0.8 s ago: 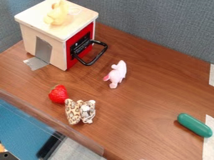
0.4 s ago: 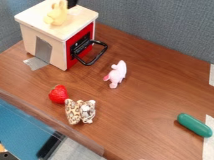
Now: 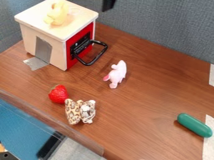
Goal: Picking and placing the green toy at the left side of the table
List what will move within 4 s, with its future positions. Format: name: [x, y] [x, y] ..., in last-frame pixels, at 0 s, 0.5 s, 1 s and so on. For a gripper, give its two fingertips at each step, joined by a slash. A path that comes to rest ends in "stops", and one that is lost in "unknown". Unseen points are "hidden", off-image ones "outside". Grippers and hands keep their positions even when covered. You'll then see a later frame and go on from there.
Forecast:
green toy cucumber: [195, 125] [195, 125] [195, 125] [195, 125] [195, 125] [196, 122] [182, 82] [163, 61] [148, 66]
black robot gripper: [90, 0]/[106, 11] [139, 32]/[154, 48] [181, 71]/[188, 94] [193, 97]/[197, 119] [182, 110]/[185, 131] [178, 113]/[181, 127] [165, 80]/[170, 89] [147, 62]/[154, 70] [135, 68]/[142, 75]

